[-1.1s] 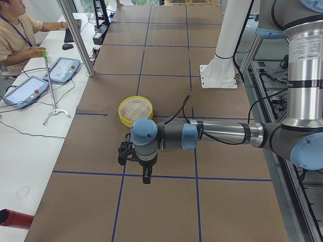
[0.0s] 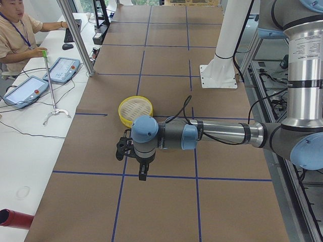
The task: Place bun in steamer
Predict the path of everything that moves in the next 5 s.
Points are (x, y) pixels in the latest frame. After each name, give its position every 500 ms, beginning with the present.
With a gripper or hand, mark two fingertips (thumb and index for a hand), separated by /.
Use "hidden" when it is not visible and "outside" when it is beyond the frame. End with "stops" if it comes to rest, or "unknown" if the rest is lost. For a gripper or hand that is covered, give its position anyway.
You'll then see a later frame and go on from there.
white bun: hidden hidden hidden (168, 135) (168, 135) (168, 135) (168, 134) (167, 132) (163, 124) (151, 113) (141, 105)
robot gripper: (142, 180)/(144, 169) (148, 166)/(150, 156) (155, 151)/(156, 143) (160, 139)/(161, 132) (162, 139)/(163, 133) (164, 140)/(165, 133) (166, 139)/(166, 133) (166, 136)/(166, 132) (162, 127)/(162, 123) (150, 116)/(150, 112) (140, 109)/(141, 105)
human hand on the left: (46, 49)/(47, 52) (46, 49)/(47, 52) (46, 49)/(47, 52) (46, 48)/(47, 51) (41, 46)/(42, 48) (37, 44)/(38, 44) (33, 42)/(35, 41) stops

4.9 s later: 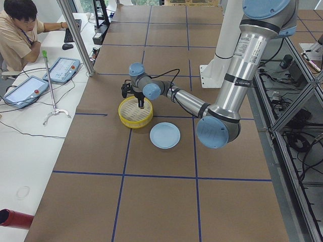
robot gripper: (141, 108)/(142, 104) (138, 110)/(138, 106) (137, 112)/(137, 108) (138, 113)/(139, 108) (137, 113)/(137, 108) (129, 116)/(131, 109) (121, 135)/(123, 126) (128, 167)/(130, 157) (135, 191)/(136, 179) (139, 190)/(140, 179) (143, 190)/(144, 178)
human hand on the left: (33, 42)/(35, 41) (33, 42)/(35, 41) (33, 41)/(34, 41) (32, 40)/(33, 39) (31, 38)/(33, 37) (30, 34)/(33, 33) (31, 36)/(34, 35) (33, 38)/(37, 38) (35, 38)/(40, 40) (37, 37)/(42, 37) (39, 35)/(43, 34)

